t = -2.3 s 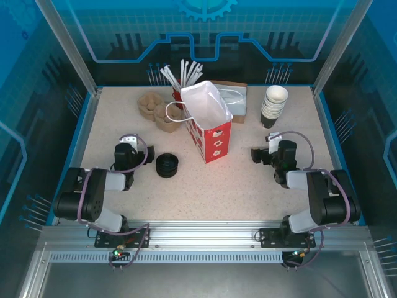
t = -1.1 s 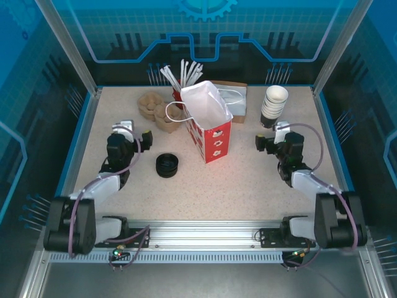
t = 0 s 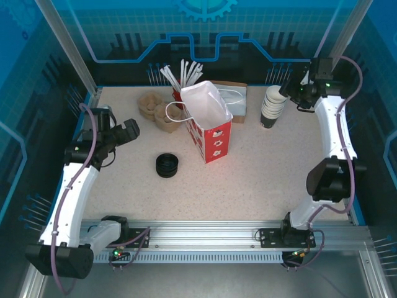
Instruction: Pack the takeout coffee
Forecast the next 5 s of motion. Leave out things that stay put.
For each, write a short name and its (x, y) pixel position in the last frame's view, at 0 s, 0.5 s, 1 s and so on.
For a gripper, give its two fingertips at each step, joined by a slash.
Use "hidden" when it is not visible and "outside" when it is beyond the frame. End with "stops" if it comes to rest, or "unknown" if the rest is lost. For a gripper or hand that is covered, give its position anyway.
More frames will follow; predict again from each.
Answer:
green paper cup: (275, 100) (275, 100) (275, 100) (274, 99) (274, 97) (281, 80) (283, 93) (256, 139) (227, 161) (212, 169) (205, 174)
robot's left gripper: (109, 136)/(132, 127) (114, 137)/(137, 129) (114, 137)/(137, 129) (115, 137)/(138, 129) (115, 137)/(138, 129) (112, 134)/(136, 126) (114, 137)/(137, 129) (130, 148)/(150, 142) (139, 159)/(158, 151) (145, 162)/(161, 154) (149, 163)/(164, 156)
robot's right gripper: (283, 92)/(294, 99) (281, 92)/(289, 96) (283, 96)/(288, 98) (284, 96)/(287, 97) (286, 94)/(286, 94) (295, 77)/(296, 77) (303, 86)/(303, 87) (271, 139)/(271, 139) (238, 157)/(239, 157) (221, 163)/(222, 163) (218, 168)/(218, 168)

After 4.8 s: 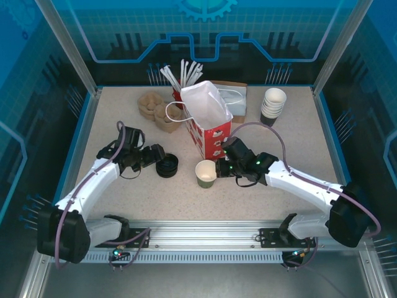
robot's left gripper: (147, 162)/(162, 155) (149, 164)/(164, 158) (149, 162)/(164, 156) (149, 162)/(164, 156) (150, 163)/(165, 158) (154, 163)/(165, 161) stops
robot's right gripper: (218, 167)/(219, 167) (217, 169)/(217, 169) (214, 171)/(216, 171) (212, 169)/(214, 169) (209, 167)/(217, 167) (217, 161)/(226, 160) (225, 161)/(234, 161) (228, 161)/(238, 161) (230, 161)/(239, 161) stops

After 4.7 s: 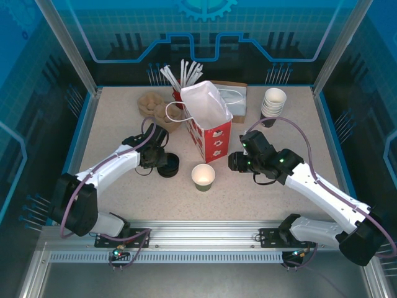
black plastic cup lid: (168, 162) (167, 161) (166, 160) (168, 162) (170, 164) (176, 164) (184, 163) (193, 162) (205, 160) (225, 163) (237, 168)
robot's left gripper: (156, 162)/(160, 161) (157, 163)/(160, 162) (155, 163)/(158, 162) (153, 163)/(156, 162) (156, 164)/(158, 164) (167, 164)/(170, 164) (177, 161)/(180, 162) (182, 161)/(185, 161) (182, 156)/(194, 159) (201, 149)/(212, 163) (223, 156)/(226, 175)
robot's right gripper: (232, 161)/(241, 161) (232, 161)/(242, 161) (232, 161)/(242, 161) (228, 160)/(237, 161) (200, 161)/(210, 161) (193, 165)/(204, 164) (193, 163)/(205, 163) (200, 161)/(208, 162) (209, 160)/(210, 161) (237, 165)/(239, 165) (246, 170)/(247, 170)

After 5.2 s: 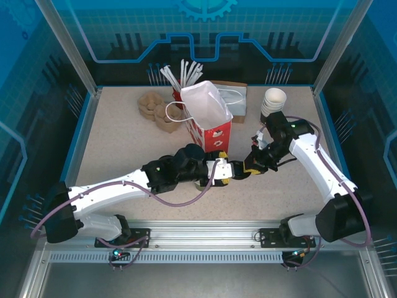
black plastic cup lid: (239, 170) (238, 170) (239, 171) (239, 172) (238, 172) (232, 171) (222, 168) (211, 166) (207, 167) (205, 169) (203, 171)
robot's left gripper: (227, 159)/(229, 176) (228, 163)/(229, 177) (227, 167)/(228, 178) (227, 169)/(227, 176) (227, 171)/(227, 174) (225, 170)/(225, 173) (212, 165)/(213, 167) (201, 168)/(202, 170) (196, 173)/(197, 174) (193, 175)/(195, 175) (193, 175)/(195, 175)
robot's right gripper: (245, 171)/(246, 172) (244, 171)/(246, 172) (245, 172)/(246, 173) (245, 173)/(247, 173) (246, 174)/(247, 174) (245, 163)/(252, 167) (246, 156)/(253, 159) (234, 160)/(240, 162) (227, 164)/(232, 167) (218, 166)/(224, 169) (215, 166)/(221, 169)

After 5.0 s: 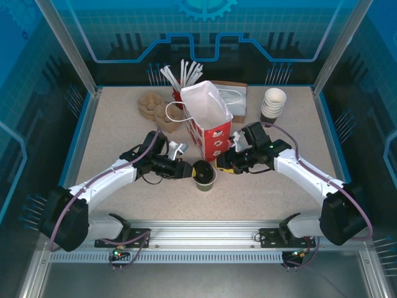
robot's left gripper: (193, 175)/(195, 175) (191, 178)/(195, 178) (192, 179)/(196, 178) (192, 181)/(198, 180) (185, 170)/(193, 171) (188, 167)/(196, 167) (193, 171)/(201, 171) (193, 171)/(201, 171) (192, 168)/(200, 169) (191, 169)/(200, 169) (192, 172)/(200, 172)
robot's right gripper: (215, 166)/(221, 169) (214, 167)/(221, 171) (213, 168)/(221, 172) (212, 168)/(221, 172) (213, 168)/(222, 172) (214, 168)/(222, 171) (215, 171)/(224, 174) (215, 171)/(224, 174) (215, 173)/(224, 176) stops

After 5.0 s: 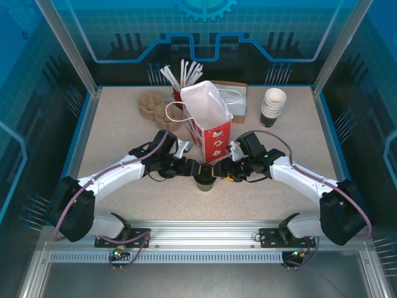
green paper cup: (205, 178) (205, 178) (205, 178) (204, 178) (204, 178) (201, 177) (197, 176) (196, 176) (203, 177) (202, 178) (201, 179)
black plastic cup lid: (205, 174) (205, 174) (205, 174) (204, 174) (203, 174) (201, 173) (197, 173) (196, 172) (198, 172) (190, 176) (187, 177)
robot's left gripper: (192, 172)/(200, 172) (193, 172)/(200, 172) (195, 173)/(201, 173) (193, 173)/(201, 173) (191, 173)/(199, 173) (188, 173)/(197, 173) (185, 174)/(194, 173) (181, 172)/(191, 171) (175, 163)/(185, 161) (170, 156)/(181, 154) (179, 174)/(191, 173)
robot's right gripper: (213, 174)/(221, 177) (213, 174)/(221, 177) (212, 175)/(220, 178) (212, 175)/(219, 177) (209, 175)/(216, 177) (206, 173)/(212, 175) (202, 171)/(208, 173) (200, 170)/(208, 173) (204, 170)/(213, 172) (205, 168)/(214, 170) (212, 177)/(220, 179)

